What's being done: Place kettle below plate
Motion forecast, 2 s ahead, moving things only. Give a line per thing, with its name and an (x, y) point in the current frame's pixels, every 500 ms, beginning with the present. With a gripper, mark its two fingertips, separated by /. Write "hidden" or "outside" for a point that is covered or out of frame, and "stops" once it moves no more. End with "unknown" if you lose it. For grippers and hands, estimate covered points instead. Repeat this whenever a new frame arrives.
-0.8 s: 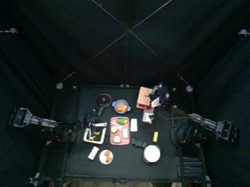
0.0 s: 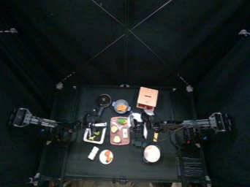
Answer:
pale kettle with dark handle: (135, 121) (129, 139) (124, 154) (122, 156) (120, 157)
right gripper: (132, 123)/(132, 121) (126, 142)/(126, 139) (121, 157)/(120, 154) (117, 157)/(116, 155) (114, 158)/(114, 155)

